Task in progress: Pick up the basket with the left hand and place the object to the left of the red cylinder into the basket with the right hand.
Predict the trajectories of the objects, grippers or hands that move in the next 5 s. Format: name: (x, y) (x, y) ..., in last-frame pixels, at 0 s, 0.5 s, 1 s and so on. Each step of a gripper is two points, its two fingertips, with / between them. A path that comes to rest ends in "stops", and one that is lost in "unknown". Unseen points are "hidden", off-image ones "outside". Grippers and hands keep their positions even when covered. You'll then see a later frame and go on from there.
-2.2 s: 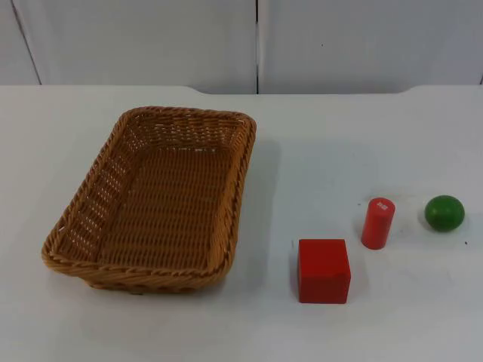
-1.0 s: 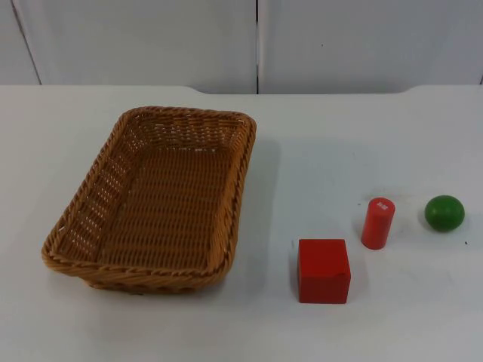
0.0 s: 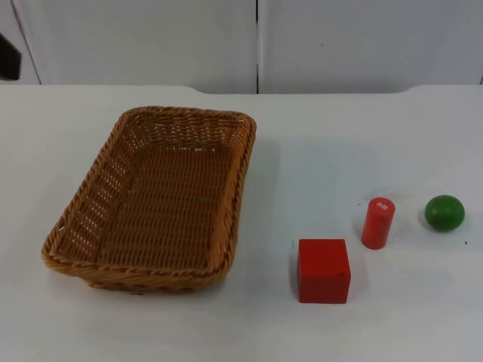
brown wicker basket: (156, 200) (156, 200) (156, 200) (156, 200) (156, 200) (156, 200) (156, 200) (153, 200) (149, 199) (145, 178) (129, 146)
robot's left gripper: outside outside/(54, 70) (26, 113)/(89, 100) (46, 138)/(103, 127) (63, 165)/(116, 153) (77, 186)/(128, 177) (78, 198)/(129, 189) (85, 203)/(121, 196) (106, 201)/(112, 199) (107, 182)/(114, 180) (87, 128)/(95, 125)

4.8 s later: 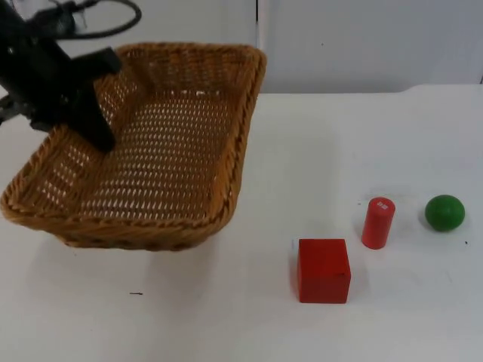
brown wicker basket: (143, 149) (109, 142) (94, 169) (82, 190) stops
robot's left gripper: (104, 148)/(111, 145) (51, 127)/(60, 124) outside/(10, 164) outside/(9, 159) stops
robot's right gripper: outside outside outside outside outside outside outside outside outside (449, 80)/(481, 43) (370, 182)/(380, 128)

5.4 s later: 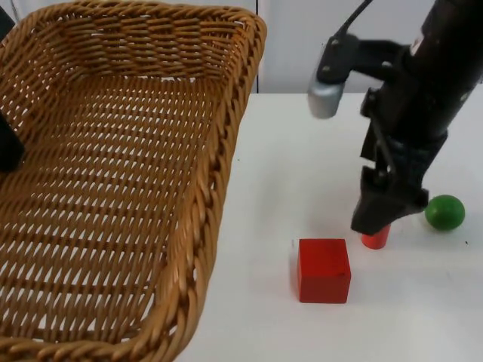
red cube: (324, 271) (324, 271) (324, 271) (324, 271) (324, 269) (328, 264) (345, 263) (382, 257) (413, 191) (444, 108) (457, 80)
robot's right gripper: (367, 218)/(373, 163) (337, 261)/(333, 203) (327, 287)/(325, 230) (325, 304)/(322, 250) (324, 297)/(323, 256) (327, 292)/(325, 261) (346, 294)/(342, 262) (393, 308)/(387, 271) (416, 240)/(412, 200) (466, 131)/(472, 88) (470, 124)/(478, 82)

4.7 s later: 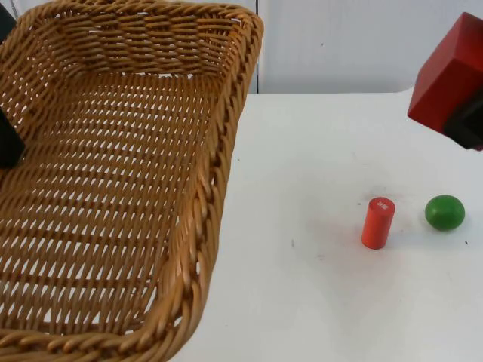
brown wicker basket: (82, 185) (82, 185) (82, 185) (82, 185) (82, 185) (81, 188) (80, 192) (80, 192) (79, 193) (76, 197) (80, 199)
red cube: (458, 81) (457, 79) (425, 0) (210, 24) (125, 62) (119, 90) (112, 110) (112, 110) (111, 111) (109, 116) (114, 122)
robot's left gripper: outside/(10, 154) outside/(10, 154) outside/(10, 154) outside/(10, 154) outside/(10, 154) outside/(10, 154) outside/(7, 157) outside/(7, 157) outside/(7, 157) outside/(1, 160) outside/(7, 157)
robot's right gripper: (470, 124)/(477, 81) (468, 121)/(476, 80) outside (157, 35)/(185, 3) (114, 97)/(144, 64) (109, 126)/(138, 92) (91, 126)/(136, 82) (69, 24)/outside outside (139, 9)/outside outside

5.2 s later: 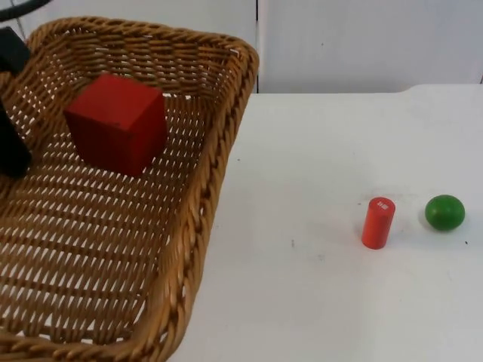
brown wicker basket: (82, 200) (122, 210) (142, 200) (134, 199) (132, 199) (148, 200) (147, 195) stops
red cube: (116, 124) (148, 158) (170, 164) (161, 166) (158, 168) (176, 170) (173, 165) (170, 161) (172, 164) stops
robot's left gripper: (7, 167)/(18, 164) (60, 191)/(69, 188) (98, 197)/(105, 195) (111, 184)/(118, 182) (95, 193)/(101, 191) (119, 198)/(125, 197) (112, 199)/(118, 197) (111, 190)/(117, 188) (107, 191)/(121, 187) (89, 188)/(139, 167) (63, 168)/(120, 142)

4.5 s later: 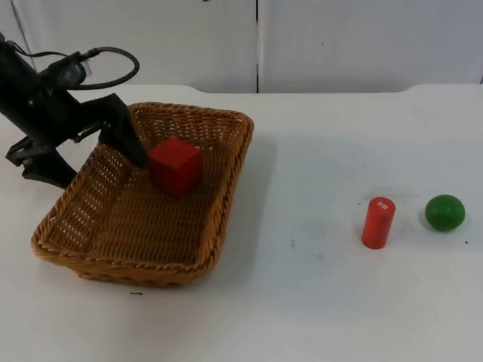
robot's left gripper: (89, 188)/(139, 167) (63, 168)/(120, 142) (18, 157)/(86, 132) outside/(42, 112) outside outside outside outside outside outside outside
robot's right gripper: outside outside outside outside (203, 45)/outside (212, 109)/(277, 59) (232, 167)/(293, 115) (278, 76)/(343, 25) (449, 147)/outside outside outside

